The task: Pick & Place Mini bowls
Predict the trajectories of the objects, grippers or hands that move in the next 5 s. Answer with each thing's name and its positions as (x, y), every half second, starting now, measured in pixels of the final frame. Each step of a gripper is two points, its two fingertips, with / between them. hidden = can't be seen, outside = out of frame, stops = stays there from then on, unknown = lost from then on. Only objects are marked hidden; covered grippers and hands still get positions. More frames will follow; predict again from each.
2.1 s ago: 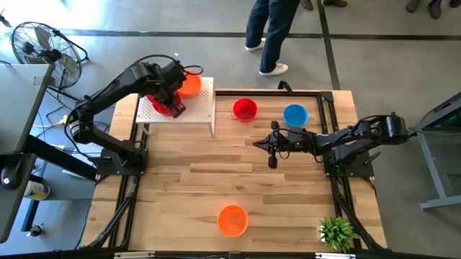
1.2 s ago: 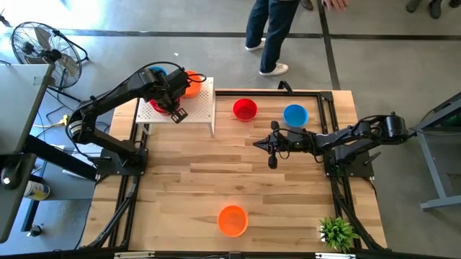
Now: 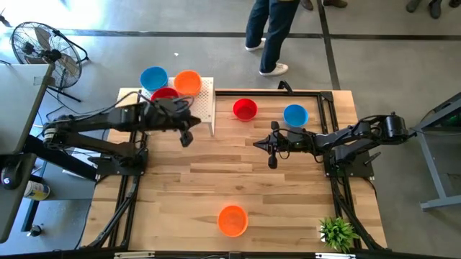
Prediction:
blue mini bowl: (295, 116) (295, 116) (295, 116) (295, 116) (295, 117) (292, 122) (281, 133) (258, 142) (240, 146) (234, 148) (231, 150)
robot's left gripper: (200, 117)/(201, 118) (213, 132)/(213, 132) (213, 134)/(213, 134) (213, 136)/(213, 136) (213, 137)/(213, 137) (213, 138)/(213, 139) (213, 141)/(213, 141) (214, 152)/(214, 152) (219, 156)/(218, 162) (223, 154)/(221, 162) (225, 153)/(222, 160)
robot's right gripper: (253, 145)/(253, 145) (260, 139)/(260, 139) (298, 125)/(303, 123) (309, 119)/(314, 119) (304, 119)/(308, 119) (304, 119)/(304, 119) (291, 130)/(291, 130) (268, 136)/(268, 136) (246, 138)/(246, 138) (242, 140)/(242, 140) (238, 141)/(238, 141)

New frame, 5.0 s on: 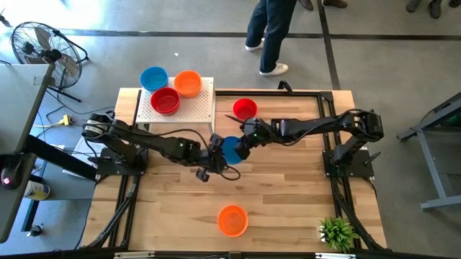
blue mini bowl: (231, 150) (228, 151) (219, 146) (205, 128) (185, 94) (154, 76) (151, 76) (151, 77) stops
robot's left gripper: (225, 153)/(222, 160) (221, 160)/(221, 160) (216, 159)/(216, 159) (206, 147)/(206, 147) (191, 105)/(191, 105) (163, 78)/(163, 78) (160, 77)/(160, 77) (160, 79)/(160, 79) (162, 80)/(163, 81) (159, 78)/(163, 82) (170, 79)/(171, 79)
robot's right gripper: (238, 141)/(238, 141) (234, 141)/(235, 141) (246, 143)/(248, 139) (254, 149)/(254, 149) (254, 151)/(254, 151) stops

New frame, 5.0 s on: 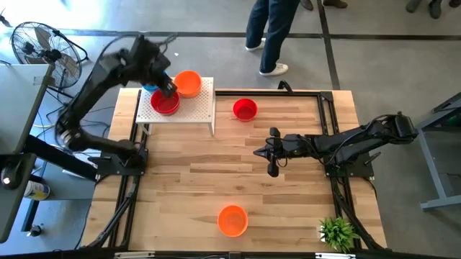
red mini bowl: (245, 110) (245, 110) (245, 110) (245, 110) (245, 110) (245, 113) (244, 119) (241, 128) (237, 138) (233, 145) (231, 149)
robot's left gripper: (170, 79)/(171, 79) (201, 116)/(201, 117) (209, 130)/(209, 131) (208, 132)/(208, 133) (208, 134)/(209, 135) (208, 134)/(209, 135) (209, 135)/(209, 136) (209, 139)/(209, 140) (211, 156)/(211, 157) (221, 156)/(219, 163) (223, 155)/(220, 161)
robot's right gripper: (254, 153)/(254, 153) (254, 150)/(254, 150) (261, 125)/(262, 125) (260, 105)/(265, 103) (256, 110)/(260, 109) (254, 111)/(256, 111) (254, 111)/(254, 111) (258, 115)/(258, 115) (247, 130)/(247, 130) (242, 135)/(242, 135) (238, 140)/(238, 139)

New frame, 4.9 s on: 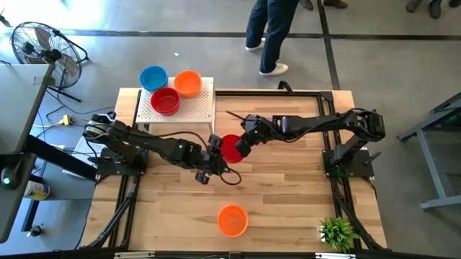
red mini bowl: (231, 149) (228, 150) (223, 145) (210, 133) (175, 94) (165, 98) stops
robot's left gripper: (223, 155)/(221, 161) (220, 156)/(219, 158) (218, 157)/(218, 158) (208, 148)/(208, 148) (181, 110)/(181, 110) (171, 101)/(171, 101) (169, 105)/(169, 105) (167, 103)/(169, 107) (181, 112)/(182, 114) (210, 157)/(210, 157) (219, 185)/(219, 185)
robot's right gripper: (239, 139)/(240, 139) (235, 141)/(236, 141) (236, 141)/(238, 137) (250, 143)/(250, 143) (251, 145)/(251, 145) (251, 145)/(251, 145) (251, 145)/(251, 145) (251, 145)/(251, 145) (251, 149)/(251, 149) (257, 160)/(257, 160) (257, 161)/(257, 161)

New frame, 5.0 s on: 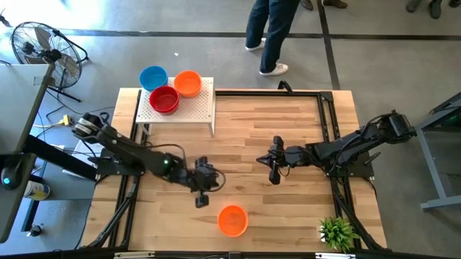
orange mini bowl: (233, 221) (229, 216) (225, 212) (222, 207) (206, 177) (197, 164) (196, 163) (196, 163) (196, 163) (194, 163) (203, 155)
robot's left gripper: (219, 185)/(219, 185) (224, 201)/(225, 209) (223, 205)/(225, 213) (218, 193)/(218, 194) (199, 161)/(199, 161) (188, 152)/(188, 152) (188, 152)/(189, 154) (198, 168)/(198, 172) (197, 170)/(197, 180) (193, 173)/(193, 176) (203, 178)/(203, 178)

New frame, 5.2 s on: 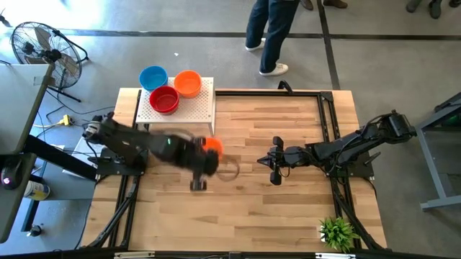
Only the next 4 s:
orange mini bowl: (209, 150) (191, 89) (189, 84) stops
robot's left gripper: (209, 168)/(209, 168) (200, 97)/(200, 97) (194, 83)/(194, 83) (193, 83)/(194, 85) (189, 84)/(191, 87) (209, 91)/(209, 91) (216, 123)/(216, 123) (199, 127)/(199, 127) (184, 128)/(184, 128)
robot's right gripper: (257, 162)/(257, 162) (257, 162)/(257, 162) (257, 162)/(257, 162) (257, 162)/(257, 162) (257, 162)/(257, 162) (259, 160)/(259, 160) (269, 144)/(269, 144) (287, 133)/(287, 133) (292, 132)/(292, 132)

